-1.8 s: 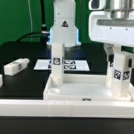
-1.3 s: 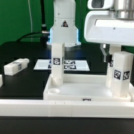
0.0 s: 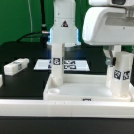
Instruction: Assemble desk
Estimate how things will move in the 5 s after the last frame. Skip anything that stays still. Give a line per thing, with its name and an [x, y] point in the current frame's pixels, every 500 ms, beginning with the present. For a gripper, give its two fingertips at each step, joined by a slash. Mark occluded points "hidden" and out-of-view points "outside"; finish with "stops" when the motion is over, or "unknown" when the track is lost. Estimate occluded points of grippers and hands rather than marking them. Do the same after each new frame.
white square tabletop: [86, 89] [84, 88] [84, 88] [85, 88] [85, 88] [85, 88] [85, 88] [85, 88] [85, 88] [83, 87] [82, 87]
white table leg: [122, 75] [120, 75] [118, 75] [118, 76] [119, 75] [119, 75] [119, 75] [119, 75] [118, 75] [116, 76] [113, 76]
white table leg: [58, 61] [58, 60] [59, 60] [58, 60] [58, 60] [58, 60] [58, 60] [58, 60] [58, 60] [59, 59] [59, 59]
gripper: [112, 64]/[131, 63] [116, 64]/[127, 64] [112, 64]/[125, 65] [114, 64]/[126, 66] [116, 63]/[126, 66] [108, 62]/[133, 67] [106, 63]/outside [105, 63]/[131, 63] [108, 64]/[123, 63] [109, 64]/[121, 64] [108, 63]/[121, 64]

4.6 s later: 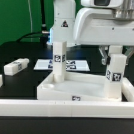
white table leg: [115, 76] [114, 76] [115, 76] [117, 76] [118, 76] [118, 76] [118, 76] [118, 76] [116, 76] [113, 76] [111, 76]
gripper: [109, 64]/[121, 64] [109, 64]/[122, 65] [114, 63]/[125, 65] [119, 63]/[126, 66] [114, 62]/[128, 68] [109, 63]/[133, 67] [103, 64]/[132, 66] [102, 65]/[130, 65] [104, 65]/[124, 65] [108, 65]/[120, 65] [107, 65]/[120, 66]

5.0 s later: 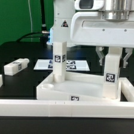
white square tabletop: [82, 87] [80, 85] stops
white table leg: [111, 76] [103, 76] [98, 76] stops
white table leg: [60, 59] [64, 57] [68, 56] stops
gripper: [107, 65]/[120, 66] [100, 65]/[110, 67] [93, 63]/[111, 68] [86, 45]/[107, 47] [71, 40]/[91, 41] [41, 42]/[61, 43] [20, 48]/[40, 50] [8, 52]/[27, 55] [3, 61]/[20, 64] [5, 62]/[22, 65] [6, 62]/[22, 63]

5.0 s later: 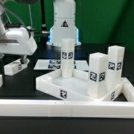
white table leg: [17, 67] [17, 67] [17, 67] [17, 67] [16, 67] [16, 66] [16, 66] [17, 58] [15, 60] [20, 52] [16, 59]
gripper: [6, 62]/[22, 63] [1, 62]/[16, 64] outside/[13, 65] [0, 62]/[15, 64] [2, 66]/[17, 68] [5, 71]/[16, 72] [7, 71]/[14, 72] [7, 61]/[14, 62] [4, 61]/[12, 62] [9, 48]/[17, 49] [6, 50]/[15, 51]

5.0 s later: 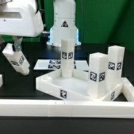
white table leg: [16, 59] [27, 57] [37, 54] [41, 55] [46, 53] [49, 51] [46, 53] [41, 55] [43, 56] [45, 56] [45, 57]
gripper: [6, 50]/[15, 51] [22, 36]/[32, 36] [29, 36]/[39, 36] [37, 36]/[47, 36] [43, 32]/[53, 31] [44, 32]/[54, 32] [42, 34]/[52, 33] [36, 37]/[46, 37] [40, 37]/[50, 37] [39, 38]/[49, 38] [40, 39]/[50, 39]

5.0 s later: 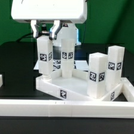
white table leg: [45, 57] [45, 59] [45, 60] [45, 60] [45, 60] [45, 60] [45, 60] [45, 60] [44, 60] stops
gripper: [40, 39]/[50, 39] [40, 42]/[51, 43] [39, 42]/[50, 43] [34, 41]/[55, 43] [30, 35]/[53, 37] [31, 35]/[54, 37] [33, 41]/[55, 41] [31, 45]/[53, 45] [36, 46]/[49, 46] [38, 46]/[47, 46] [39, 45]/[46, 47]

